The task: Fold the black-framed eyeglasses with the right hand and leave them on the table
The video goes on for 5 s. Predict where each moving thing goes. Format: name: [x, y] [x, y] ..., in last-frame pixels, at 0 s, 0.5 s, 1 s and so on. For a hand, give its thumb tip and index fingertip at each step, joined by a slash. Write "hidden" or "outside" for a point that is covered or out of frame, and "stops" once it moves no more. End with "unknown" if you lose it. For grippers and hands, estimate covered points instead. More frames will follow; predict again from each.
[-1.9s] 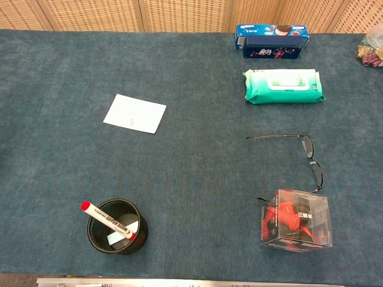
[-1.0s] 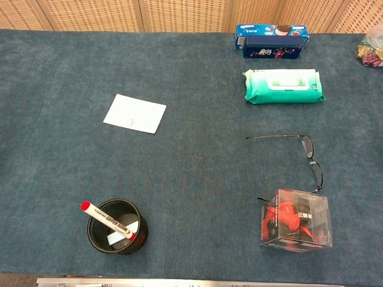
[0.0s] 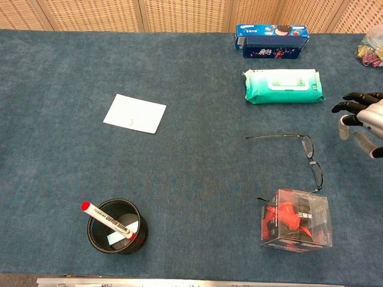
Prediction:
black-framed eyeglasses: [294, 164] [294, 164] [294, 164] [294, 164] [288, 164] [279, 149] [277, 142] [279, 143] [279, 143] [279, 144] [282, 155]
right robot hand: [356, 135]/[344, 138] [341, 153]/[331, 157] [336, 169]/[331, 175] [334, 173]/[330, 180] [322, 177]/[319, 184] [316, 177]/[296, 174] [316, 170]/[283, 159] [318, 155]/[285, 144] [314, 151]/[284, 142] [307, 156]/[278, 150] [305, 173]/[275, 169]

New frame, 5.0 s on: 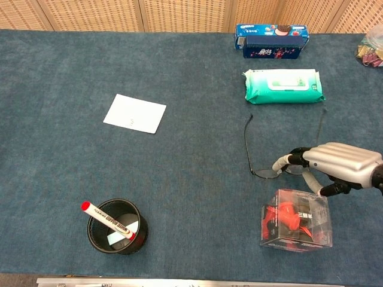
black-framed eyeglasses: [282, 155] [293, 169] [293, 169] [293, 169] [293, 169] [293, 169] [293, 169] [293, 169] [292, 169] [290, 170] [286, 172]
right robot hand: [305, 173]/[275, 169] [309, 182]/[278, 179] [302, 180]/[267, 175] [302, 172]/[264, 167] [301, 162]/[261, 155] [319, 132]/[276, 121] [352, 113]/[310, 100] [358, 123]/[324, 92] [342, 135]/[312, 94] [327, 143]/[298, 101] [313, 148]/[285, 107]

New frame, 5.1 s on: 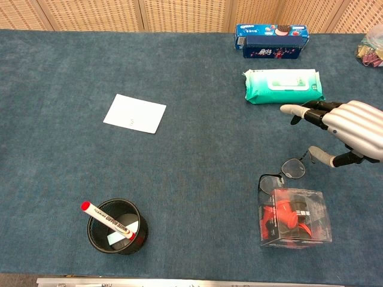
black-framed eyeglasses: [285, 172] [282, 175] [280, 178] [284, 177] [291, 175] [299, 171] [303, 170] [304, 169] [307, 168] stops
right robot hand: [311, 149]/[282, 108] [297, 155]/[267, 116] [289, 169]/[258, 132] [288, 175]/[257, 140] [292, 174]/[262, 141] [303, 170]/[273, 137] [308, 166]/[278, 133] [305, 166]/[275, 132] [304, 167]/[276, 133] [304, 156]/[276, 119] [299, 141]/[267, 97]

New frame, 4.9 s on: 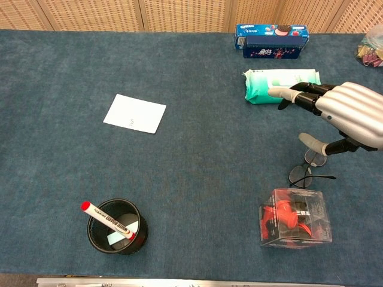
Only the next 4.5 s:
right robot hand: [301, 136]/[270, 92] [291, 160]/[253, 115] [300, 178]/[259, 139] [311, 169]/[273, 131] [325, 160]/[290, 122] [330, 155]/[299, 118] [327, 157]/[299, 123] [326, 155]/[297, 121] [349, 118]/[324, 73] outside

